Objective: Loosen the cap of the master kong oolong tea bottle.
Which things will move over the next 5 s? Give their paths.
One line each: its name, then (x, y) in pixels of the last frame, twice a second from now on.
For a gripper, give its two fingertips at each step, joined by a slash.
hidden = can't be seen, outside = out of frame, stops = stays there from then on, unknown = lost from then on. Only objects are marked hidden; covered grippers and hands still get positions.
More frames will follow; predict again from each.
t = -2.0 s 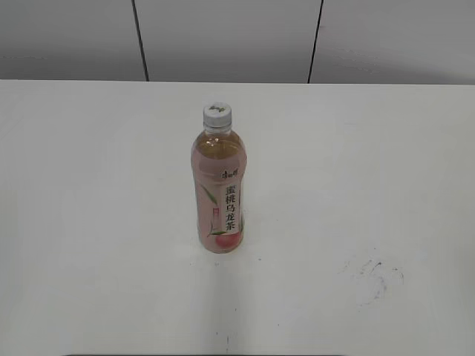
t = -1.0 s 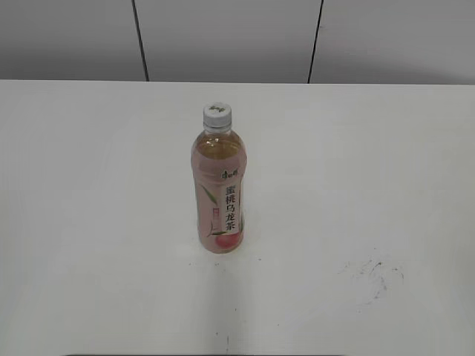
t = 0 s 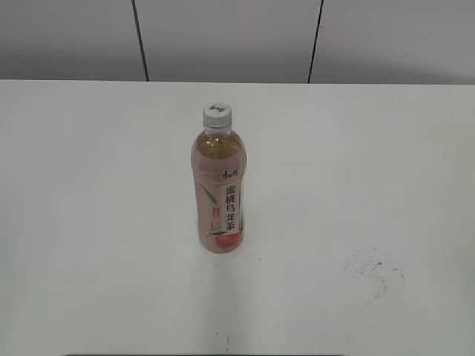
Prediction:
robot's left gripper: outside outside outside outside outside outside (79, 97)/(100, 104) (141, 160)/(168, 189) (168, 195)/(191, 225) (201, 179)/(223, 209) (219, 171)/(239, 194)

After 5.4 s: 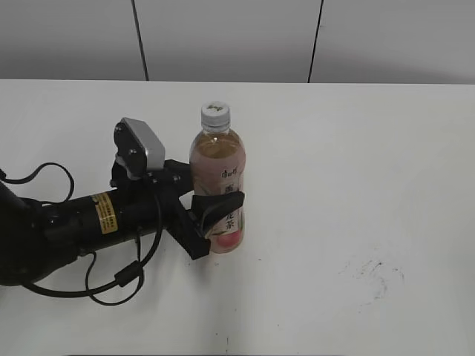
pink oolong tea bottle: (218, 182) (253, 181) (263, 198) (265, 202) (269, 207) (271, 210) stops
white bottle cap: (215, 113) (254, 110) (265, 127) (268, 132) (274, 139) (277, 143) (278, 144) (278, 144) (278, 144) (279, 146) (280, 148)
robot's left gripper: (226, 178)/(240, 196) (256, 176)/(270, 198) (266, 193)/(282, 213) (268, 194)/(284, 214) (273, 201)/(288, 224) (275, 203)/(290, 227) stops
robot's right gripper: outside outside outside outside outside (442, 183)/outside (302, 130)/(343, 127) (270, 145)/(313, 140) (257, 146)/(300, 142) (266, 148)/(289, 144) (281, 163)/(278, 142)

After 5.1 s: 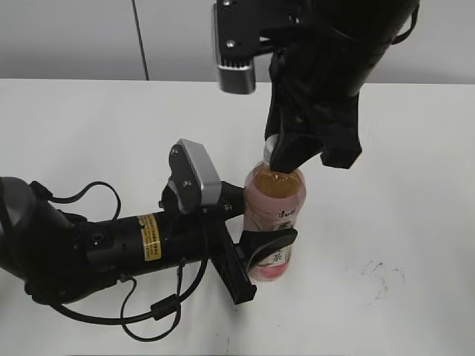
robot's right gripper: (283, 164)/(276, 142) (266, 166)/(256, 119) (263, 135)/(309, 121) (256, 145)/(302, 137) (268, 145)/(291, 140) (280, 151)/(277, 130) (283, 157)/(271, 126) (239, 113)/(277, 93) (255, 134)/(302, 127) (264, 142)/(296, 138) (269, 144)/(289, 137)

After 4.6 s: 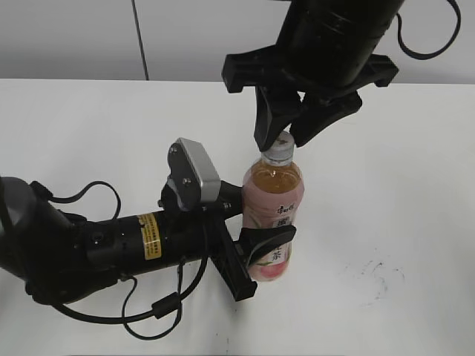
robot's right gripper: (266, 142)/(294, 138) (270, 146)/(288, 135) (281, 150)/(275, 130) (271, 160)/(264, 128) (239, 98)/(282, 86) (256, 144)/(304, 139) (268, 146)/(292, 142) (281, 154)/(279, 133) (283, 153)/(278, 132) (271, 167)/(270, 125) (247, 99)/(299, 93)

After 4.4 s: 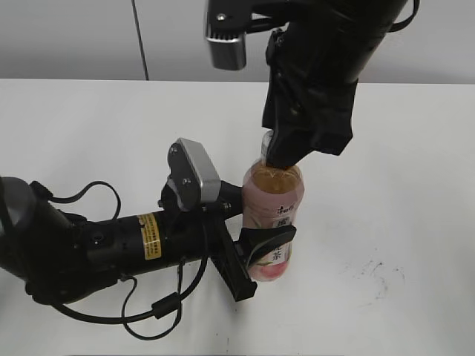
robot's right gripper: (279, 161)/(273, 127) (249, 114)/(294, 98) (257, 138)/(310, 132) (258, 146)/(302, 142) (271, 151)/(286, 138) (280, 156)/(274, 135) (275, 162)/(269, 133) (247, 98)/(292, 82) (258, 149)/(309, 142) (269, 155)/(293, 150) (284, 161)/(282, 140)

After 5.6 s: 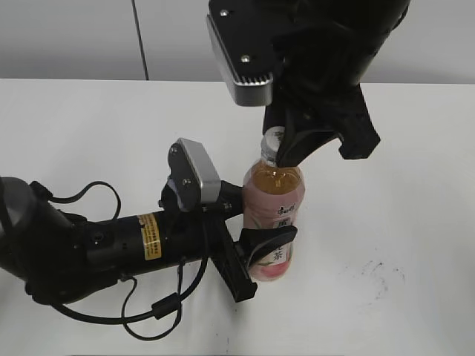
white bottle cap: (278, 142) hidden hidden (373, 268) (369, 271) stops
robot's left gripper: (276, 203)/(291, 227) (276, 203)/(290, 227) (276, 203)/(290, 227) (276, 203)/(290, 227) (276, 203)/(290, 227) (270, 200)/(289, 231) (229, 212)/(248, 242) (167, 112)/(196, 130) (7, 70)/(43, 67) outside outside
robot's right gripper: (284, 155)/(272, 133) (352, 79)/(371, 65) (384, 237)/(404, 230) (367, 278)/(386, 272) (352, 281)/(391, 271) (353, 255)/(393, 244) (360, 248)/(400, 237) (362, 244)/(402, 232) (370, 245)/(413, 233) (425, 231)/(474, 216) outside

